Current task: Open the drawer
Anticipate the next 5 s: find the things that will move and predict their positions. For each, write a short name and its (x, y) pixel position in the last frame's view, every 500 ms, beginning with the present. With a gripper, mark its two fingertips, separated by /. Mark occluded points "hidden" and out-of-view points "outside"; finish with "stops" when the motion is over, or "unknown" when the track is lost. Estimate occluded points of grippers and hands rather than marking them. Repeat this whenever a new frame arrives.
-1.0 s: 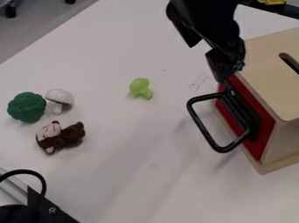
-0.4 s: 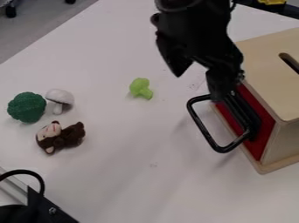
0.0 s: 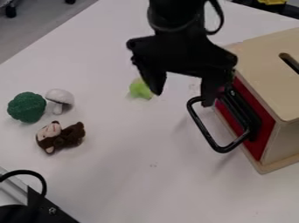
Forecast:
wooden drawer with red front and black handle: (288, 101) (288, 101) (288, 101) (288, 101) (288, 101) (284, 101) (279, 102) (260, 106) (244, 110) (226, 114) (212, 117)
black robot gripper: (158, 95)/(206, 106) (157, 120)/(206, 121) (166, 129)/(211, 127) (176, 135)/(219, 131) (185, 139)/(218, 135) (190, 136)/(205, 133) (187, 136)/(198, 133) (168, 139)/(179, 136) (151, 139)/(162, 136) (131, 142)/(145, 138) (109, 142)/(133, 135)

